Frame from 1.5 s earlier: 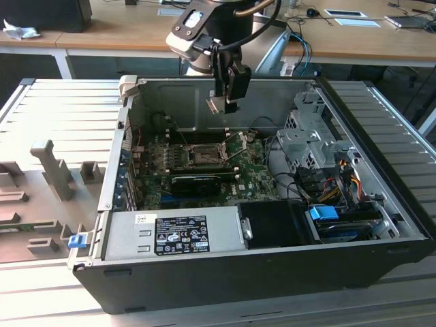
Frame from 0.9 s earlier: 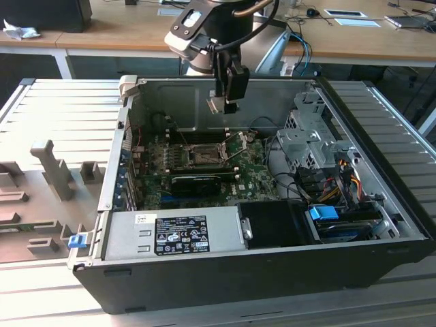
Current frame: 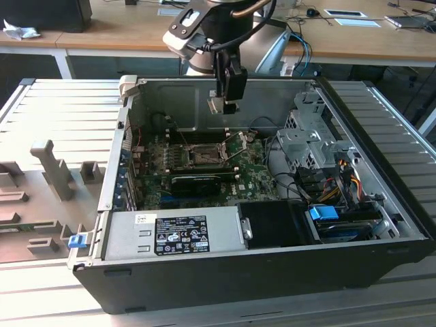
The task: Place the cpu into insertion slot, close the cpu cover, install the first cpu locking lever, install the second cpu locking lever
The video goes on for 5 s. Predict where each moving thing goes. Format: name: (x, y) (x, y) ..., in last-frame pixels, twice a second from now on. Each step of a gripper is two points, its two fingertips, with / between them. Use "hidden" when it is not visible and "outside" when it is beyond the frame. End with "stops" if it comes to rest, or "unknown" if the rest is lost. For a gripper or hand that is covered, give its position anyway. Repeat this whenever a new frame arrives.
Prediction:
silver square CPU: (223, 105) (223, 107) (222, 109) (222, 112) (221, 116) (220, 121) (219, 126) (215, 129) (212, 133) (211, 137) (209, 139)
gripper: (230, 124)/(223, 109) (229, 125)/(223, 110) (228, 127)/(223, 112) (228, 129)/(222, 114) (227, 133)/(222, 118) (226, 139)/(221, 123) (225, 144)/(220, 129) (222, 146)/(218, 131) (219, 149)/(215, 134) (216, 153)/(213, 138) (214, 156)/(210, 141)

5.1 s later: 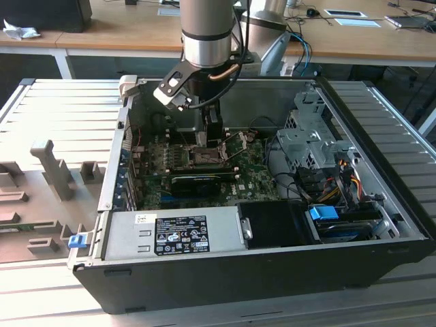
silver square CPU: (208, 140) (208, 142) (208, 145) (206, 149) (206, 151) stops
gripper: (214, 156)/(210, 142) (213, 158)/(209, 144) (213, 161)/(209, 147) (212, 165)/(209, 150) (211, 167)/(208, 152) (210, 169)/(208, 154) stops

